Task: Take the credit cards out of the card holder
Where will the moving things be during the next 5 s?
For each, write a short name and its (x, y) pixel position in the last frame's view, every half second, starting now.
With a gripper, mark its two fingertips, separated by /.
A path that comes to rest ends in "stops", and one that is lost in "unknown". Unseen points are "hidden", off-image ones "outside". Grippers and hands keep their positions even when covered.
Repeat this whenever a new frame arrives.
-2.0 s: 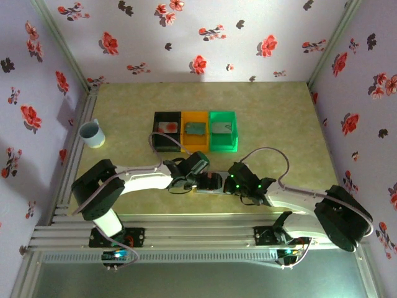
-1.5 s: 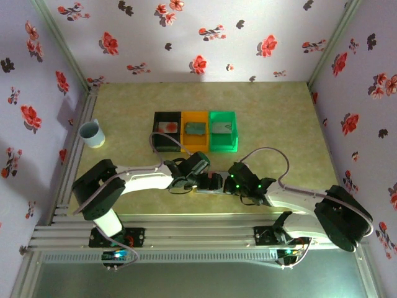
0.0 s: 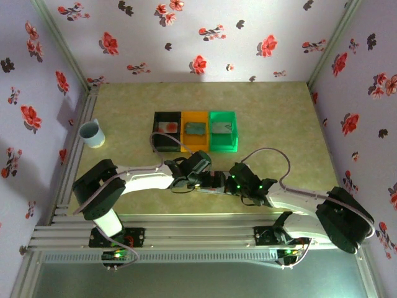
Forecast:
robot's left gripper: (203, 183)/(223, 182) (205, 182)/(224, 180) (208, 180)/(227, 178) (210, 180)/(229, 177) (211, 180)/(229, 177) (213, 179)/(231, 176) (215, 179)/(233, 175) (217, 179)/(234, 174) (219, 181)/(236, 177) (218, 181)/(235, 177) (193, 167)/(211, 162)
robot's right gripper: (228, 184)/(228, 184) (229, 185)/(229, 185) (229, 185)/(229, 185) (230, 185)/(230, 185) (230, 185)/(230, 185) (231, 184)/(231, 184) (232, 183)/(232, 183) (235, 182)/(235, 182) (240, 182)/(240, 182) (243, 183)/(243, 183) (237, 182)/(239, 182)

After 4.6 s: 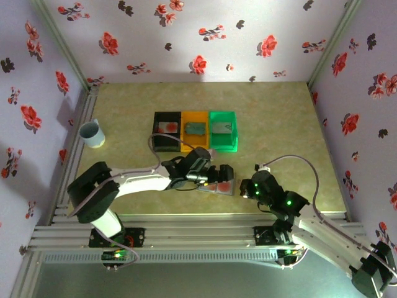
robot's left gripper: (215, 179)/(233, 175) (188, 168)/(208, 163) (174, 178)/(195, 174) (176, 183)/(198, 181) (178, 188)/(200, 186) (179, 190)/(201, 188) stops
robot's right gripper: (243, 183)/(243, 183) (234, 181)/(238, 182) (226, 177)/(231, 179) (221, 179)/(225, 180) (215, 175)/(219, 177) (214, 176)/(219, 178) (215, 178)/(219, 180) (215, 178)/(219, 180) (214, 178)/(217, 179) (213, 177)/(215, 178) (212, 176)/(213, 176)

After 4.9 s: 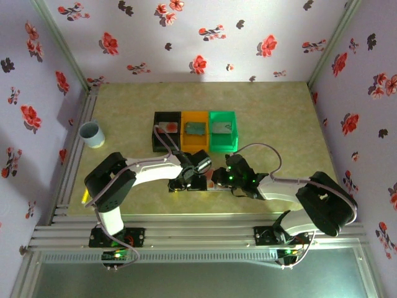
white card with red circles: (209, 179) (209, 178) (211, 178) (213, 178) (215, 178) (217, 178) (221, 177) (224, 174) (227, 172) (228, 170) (229, 166)
robot's left gripper: (179, 190)/(201, 189) (179, 190)/(201, 189) (179, 190)/(201, 189) (179, 190)/(201, 189) (179, 190)/(201, 189) (179, 190)/(201, 189) (179, 190)/(201, 189) (184, 185)/(206, 183) (181, 175)/(204, 172) (182, 174)/(201, 171) (188, 175)/(203, 172)
robot's right gripper: (213, 176)/(213, 177) (212, 176)/(212, 176) (214, 176)/(214, 176) (217, 176)/(217, 176) (219, 177)/(219, 177) (221, 177)/(221, 177) (226, 177)/(226, 177) (230, 172)/(230, 172) (233, 171)/(233, 171) (234, 169)/(234, 169) (235, 166)/(235, 166)

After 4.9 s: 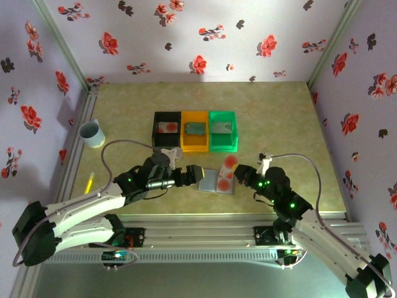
white card with red circles: (229, 167) (228, 164) (227, 162) (226, 159) (225, 160) (224, 161) (224, 161) (217, 159) (203, 167) (196, 185) (198, 191)
robot's left gripper: (188, 175)/(203, 172) (194, 171)/(206, 168) (206, 171)/(214, 168) (215, 172)/(219, 169) (219, 168)/(221, 165) (220, 167)/(222, 165) (221, 165)/(221, 165) (214, 162)/(214, 162) (199, 172)/(199, 172) (190, 189)/(190, 189) (192, 192)/(192, 192)
robot's right gripper: (235, 166)/(235, 166) (234, 163)/(234, 163) (233, 161)/(233, 161) (232, 159)/(232, 159) (231, 161)/(231, 161) (230, 162)/(230, 162) (230, 162)/(230, 162) (229, 165)/(231, 167) (228, 170)/(233, 170) (217, 177)/(222, 176) (211, 183)/(214, 181)

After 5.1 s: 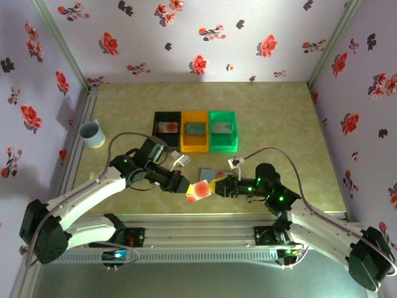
white card with red circles: (198, 191) (199, 191) (198, 191) (202, 184) (207, 174) (204, 171) (203, 171) (201, 169) (189, 158) (172, 147) (161, 135)
robot's left gripper: (193, 192)/(193, 192) (194, 192)/(194, 192) (192, 192)/(195, 192) (186, 187)/(191, 190) (188, 181)/(192, 182) (196, 177)/(197, 178) (197, 177)/(197, 177) (196, 177)/(196, 177) (187, 167)/(187, 167) (166, 149)/(166, 149) (157, 141)/(157, 141)
robot's right gripper: (209, 185)/(212, 183) (207, 188)/(208, 186) (207, 188)/(207, 188) (212, 183)/(212, 183) (218, 174)/(218, 174) (215, 172)/(215, 172) (214, 172)/(214, 172) (214, 172)/(214, 172) (217, 173)/(223, 170) (234, 166)/(253, 163) (256, 162)/(281, 160)

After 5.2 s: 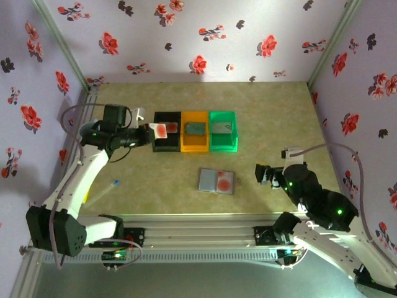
white card with red circles: (158, 130) (159, 129) (159, 129) (161, 128) (165, 126) (169, 124) (171, 123) (171, 123) (170, 125) (168, 126) (167, 127)
robot's left gripper: (155, 135)/(155, 135) (155, 133)/(155, 133) (156, 132)/(156, 132) (158, 131)/(158, 131) (161, 127)/(161, 127) (166, 124)/(166, 124) (168, 123)/(168, 123) (168, 124)/(168, 124) (168, 125)/(168, 125) (165, 124)/(167, 124) (160, 122)/(163, 121)

